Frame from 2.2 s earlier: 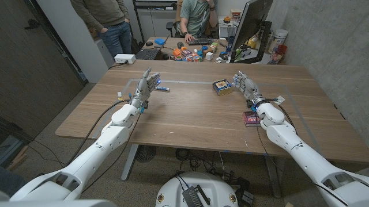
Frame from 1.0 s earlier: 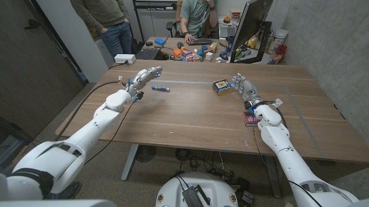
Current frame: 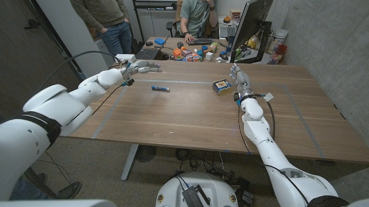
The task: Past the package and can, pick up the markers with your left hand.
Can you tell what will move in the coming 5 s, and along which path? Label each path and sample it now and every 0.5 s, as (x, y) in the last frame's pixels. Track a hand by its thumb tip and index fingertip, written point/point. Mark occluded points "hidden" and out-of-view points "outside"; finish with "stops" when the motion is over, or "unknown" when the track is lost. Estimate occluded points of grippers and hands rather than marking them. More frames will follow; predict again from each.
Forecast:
left robot hand: (161, 71)/(160, 66) (157, 77)/(160, 68) (151, 82)/(157, 72) (146, 85)/(152, 74) (148, 86)/(153, 75) (153, 89)/(156, 78) (154, 90)/(157, 81) (156, 90)/(159, 81) (158, 90)/(161, 81) (160, 89)/(163, 81) (161, 90)/(163, 83)
right robot hand: (235, 64)/(232, 68) (234, 59)/(231, 63) (235, 55)/(231, 61) (236, 54)/(232, 59) (237, 54)/(233, 59) (238, 55)/(234, 60) (240, 56)/(235, 60) (241, 57)/(237, 62) (244, 59)/(239, 63) stops

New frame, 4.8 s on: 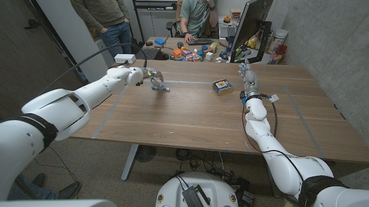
blue marker: (160, 89) (160, 89) (160, 89) (160, 89) (161, 89) (160, 89) (161, 90) (160, 89) (157, 86) (156, 78) (153, 68)
left robot hand: (161, 89)/(163, 82) (162, 91)/(163, 86) (163, 90)/(163, 86) (164, 90)/(163, 87) (164, 90)/(163, 87) (164, 90)/(163, 87) (164, 91)/(162, 87) (162, 90)/(161, 86) (160, 86)/(158, 83) (159, 78)/(158, 75) (157, 68)/(156, 64)
right robot hand: (246, 60)/(241, 64) (247, 59)/(242, 63) (248, 58)/(243, 63) (252, 58)/(247, 62) (254, 58)/(248, 62) (257, 59)/(251, 63) (257, 60)/(252, 64) (257, 59)/(251, 64) (256, 58)/(250, 63) (255, 57)/(249, 61) (253, 53)/(247, 58)

